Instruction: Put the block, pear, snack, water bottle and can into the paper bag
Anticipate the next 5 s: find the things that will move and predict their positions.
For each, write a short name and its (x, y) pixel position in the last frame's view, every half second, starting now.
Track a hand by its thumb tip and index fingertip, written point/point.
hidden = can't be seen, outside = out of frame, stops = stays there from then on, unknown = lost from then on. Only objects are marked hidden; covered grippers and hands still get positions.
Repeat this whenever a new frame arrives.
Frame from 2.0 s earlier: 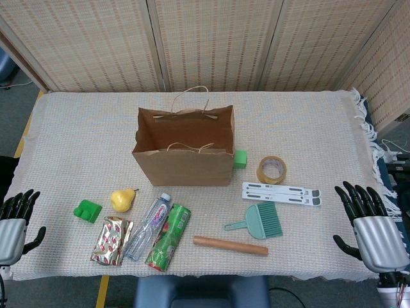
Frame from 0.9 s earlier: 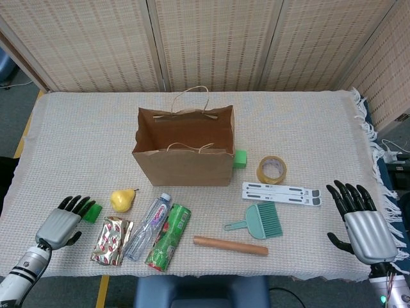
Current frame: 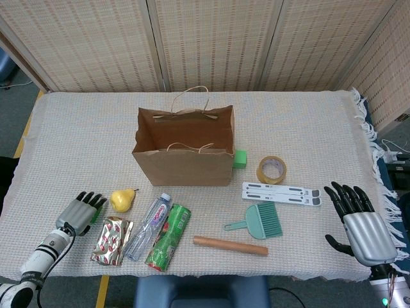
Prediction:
green toy block: (88, 211) (87, 209) (75, 191) (71, 137) (128, 117) (162, 128) (170, 144) hidden hidden hidden hidden
left robot hand: (89, 227)/(106, 200) (84, 221)/(97, 198) (74, 201)/(82, 178) (78, 148)/(69, 122) (133, 131)/(128, 101) (163, 138)/(163, 108) (155, 139)/(154, 103) (119, 143)/(124, 124) (95, 185)/(101, 160) (114, 216)/(123, 183) (129, 216)/(140, 184)
right robot hand: (326, 235)/(325, 187) (326, 236)/(325, 187) (327, 236)/(326, 187) (323, 240)/(320, 191) (324, 237)/(322, 188) (325, 235)/(322, 187) (324, 236)/(321, 187) (322, 237)/(319, 189) (319, 240)/(314, 192) stops

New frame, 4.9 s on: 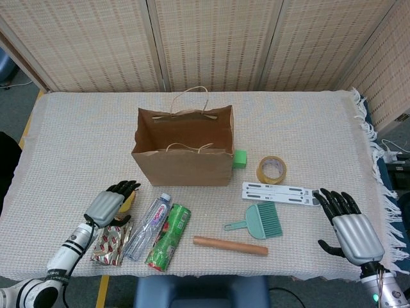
yellow pear: (122, 200) (122, 200) (122, 201) (105, 181) (82, 138) (126, 122) (153, 131) (170, 155) hidden hidden hidden
left robot hand: (129, 216)/(140, 184) (128, 214)/(139, 184) (126, 212)/(135, 187) (112, 193)/(116, 169) (94, 147)/(84, 121) (137, 133)/(131, 104) (164, 142)/(162, 105) (157, 147)/(154, 108) (110, 161)/(110, 127) (76, 196)/(81, 163) (69, 245)/(81, 213)
right robot hand: (319, 241)/(314, 193) (319, 238)/(315, 191) (319, 238)/(315, 191) (317, 241)/(313, 193) (315, 244)/(309, 196) (317, 242)/(312, 194) (320, 241)/(316, 193) (319, 243)/(314, 194) (316, 244)/(311, 196) (314, 247)/(308, 199) (312, 249)/(305, 202)

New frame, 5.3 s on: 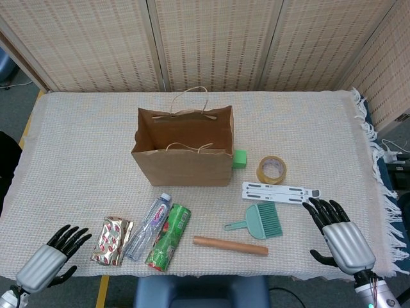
foil snack packet: (112, 241) (112, 241) (112, 241) (113, 239) (114, 237) (112, 235) (83, 201) (83, 158) (128, 134) (163, 137) (185, 146)
left robot hand: (76, 267)/(91, 235) (86, 269)/(99, 236) (97, 268)/(108, 235) (108, 264)/(119, 232) (110, 259)/(122, 231) (107, 255)/(119, 232) (82, 216)/(86, 194) (80, 168)/(84, 146) (121, 140)/(130, 119) (158, 141)/(168, 121) (155, 146)/(161, 122)
right robot hand: (311, 251)/(303, 203) (312, 251)/(305, 203) (313, 251)/(306, 203) (313, 252)/(305, 204) (313, 252)/(305, 204) (311, 252)/(303, 205) (311, 253)/(303, 204) (312, 252)/(304, 204) (314, 249)/(307, 201) (316, 246)/(310, 198) (316, 246)/(310, 199)

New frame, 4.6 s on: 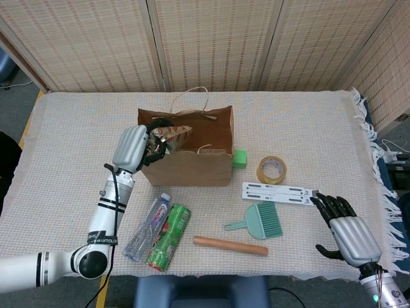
foil snack packet: (167, 139) (190, 148) (204, 153) stops
clear water bottle: (147, 228) (147, 228) (147, 228) (147, 228) (147, 228) (147, 228) (149, 228) (149, 228) (148, 228) (148, 228) (140, 222)
left robot hand: (163, 142)/(172, 124) (153, 146)/(158, 121) (123, 158)/(127, 132) (84, 188)/(94, 164) (87, 225)/(113, 214) (119, 241)/(142, 236) (134, 244)/(159, 244) (136, 239)/(162, 239) (135, 232)/(161, 235) (136, 222)/(160, 231) (129, 212)/(151, 226)
right robot hand: (316, 246)/(311, 198) (316, 247)/(310, 199) (314, 248)/(308, 201) (311, 250)/(303, 203) stops

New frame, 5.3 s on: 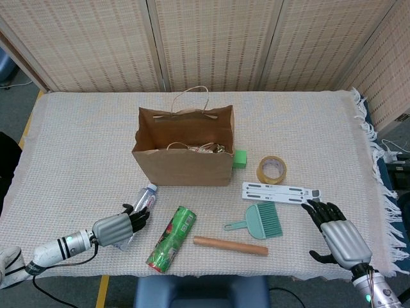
clear water bottle: (135, 218) (100, 188) (90, 152) (96, 138) (123, 144) (158, 150) (182, 135) (182, 143) (176, 156) stops
left robot hand: (124, 205)/(145, 223) (74, 187)/(112, 192) (74, 159)/(100, 146) (96, 166)/(98, 122) (133, 159)/(126, 123) (162, 172)/(166, 131) (177, 164)/(177, 123) (163, 158)/(162, 120) (132, 166)/(136, 140) (113, 206)/(129, 196) (121, 253)/(147, 252)

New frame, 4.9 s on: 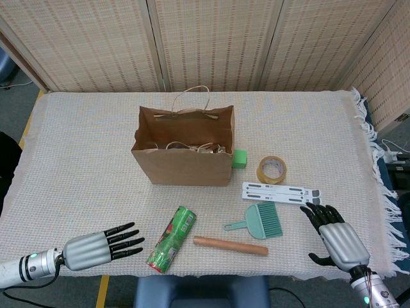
green chip can: (172, 239) (172, 239) (172, 239) (176, 239) (174, 242) (160, 232) (123, 191) (95, 149) (94, 129) (117, 125) (138, 130)
left robot hand: (115, 252)/(142, 250) (136, 255)/(161, 259) (154, 253)/(179, 257) (160, 252)/(186, 256) (160, 250)/(183, 259) (147, 241)/(168, 248) (110, 204)/(136, 204) (94, 173)/(107, 149) (102, 151)/(95, 113) (123, 142)/(116, 105) (143, 150)/(139, 110)

